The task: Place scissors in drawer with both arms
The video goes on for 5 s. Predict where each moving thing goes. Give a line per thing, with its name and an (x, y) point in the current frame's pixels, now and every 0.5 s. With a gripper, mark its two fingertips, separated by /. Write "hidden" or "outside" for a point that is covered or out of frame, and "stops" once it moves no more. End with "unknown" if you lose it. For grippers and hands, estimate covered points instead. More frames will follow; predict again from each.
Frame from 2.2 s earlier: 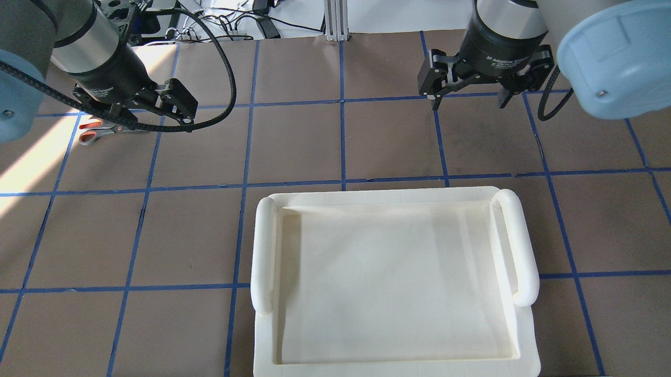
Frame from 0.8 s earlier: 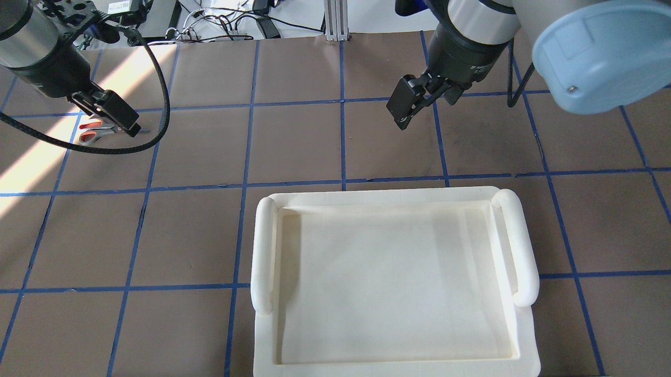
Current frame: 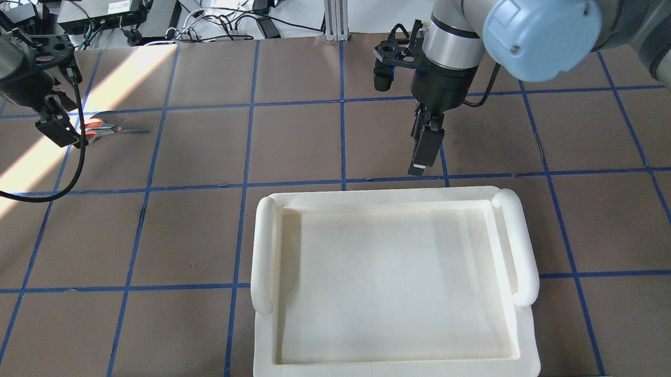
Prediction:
orange-handled scissors: (109, 130) (109, 130) (109, 130) (109, 130) (109, 130) (109, 130) (109, 130) (106, 130) (102, 130) (96, 124) (92, 116)
robot's left gripper: (78, 112)/(87, 146) (88, 117)/(84, 150) (103, 107)/(94, 139) (107, 109)/(98, 138) (115, 116)/(105, 145) (118, 120)/(109, 147) (120, 123)/(111, 149) (117, 129)/(111, 143) (112, 128)/(108, 138) (107, 121)/(103, 131) (104, 114)/(100, 124)
robot's right gripper: (413, 173)/(416, 139) (399, 177)/(391, 146) (385, 183)/(375, 157) (376, 187)/(367, 163) (376, 196)/(369, 175) (372, 208)/(365, 187) (372, 213)/(365, 193) (373, 218)/(367, 202) (374, 210)/(369, 194) (376, 195)/(371, 179) (377, 184)/(373, 167)

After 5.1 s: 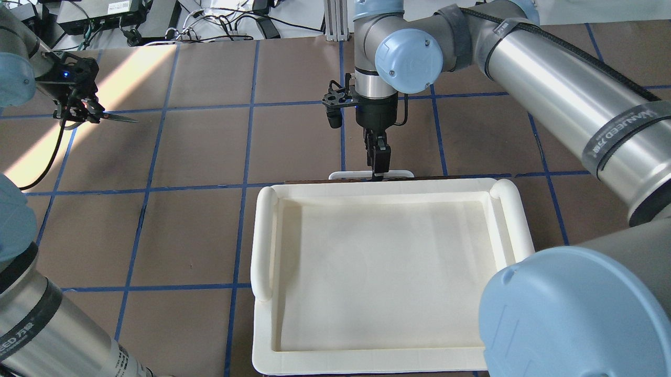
orange-handled scissors: (91, 115) (97, 107) (108, 100) (130, 97) (154, 96) (180, 98) (207, 103) (229, 107) (268, 123) (309, 140) (328, 156)
wooden drawer with white handle: (373, 219) (372, 204) (371, 196) (371, 189) (371, 182) (372, 177) stops
robot's left gripper: (104, 113)/(100, 123) (104, 104)/(99, 115) (114, 97)/(109, 108) (136, 93)/(131, 105) (164, 91)/(160, 103) (188, 94)/(185, 106) (216, 98)/(213, 111) (237, 105)/(234, 117) (269, 114)/(267, 127) (314, 136)/(313, 149) (331, 159)/(329, 172)
robot's right gripper: (378, 182)/(373, 165) (377, 168)/(372, 152) (376, 159)/(371, 143) (375, 150)/(371, 134) (374, 144)/(370, 128) (375, 138)/(371, 122) (375, 134)/(371, 116) (386, 125)/(379, 94) (415, 103)/(410, 68) (472, 99)/(487, 61) (485, 104)/(528, 80)

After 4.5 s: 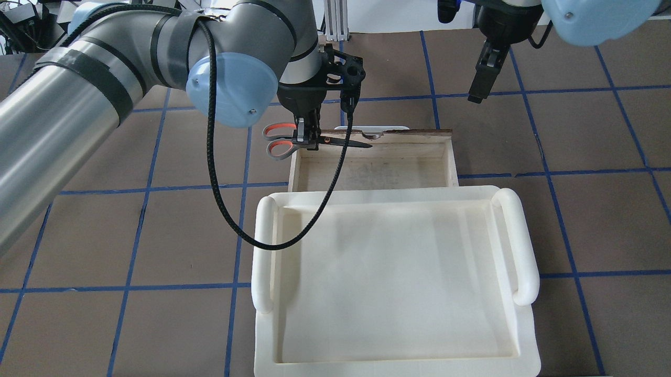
orange-handled scissors: (310, 140) (328, 157) (345, 173) (346, 182) stops
robot's left gripper: (315, 136)/(313, 150) (331, 159)/(330, 172) (350, 169)/(349, 182) (352, 180)/(351, 193) (355, 175)/(353, 192) (351, 143)/(355, 182) (322, 115)/(351, 148) (247, 107)/(292, 118) (190, 107)/(239, 104) (154, 108)/(205, 102) (147, 115)/(198, 108)
robot's right gripper: (473, 100)/(488, 61) (485, 104)/(529, 81) (485, 115)/(542, 108) (488, 107)/(550, 105) (482, 110)/(546, 108) (460, 109)/(519, 104) (458, 112)/(516, 107) stops

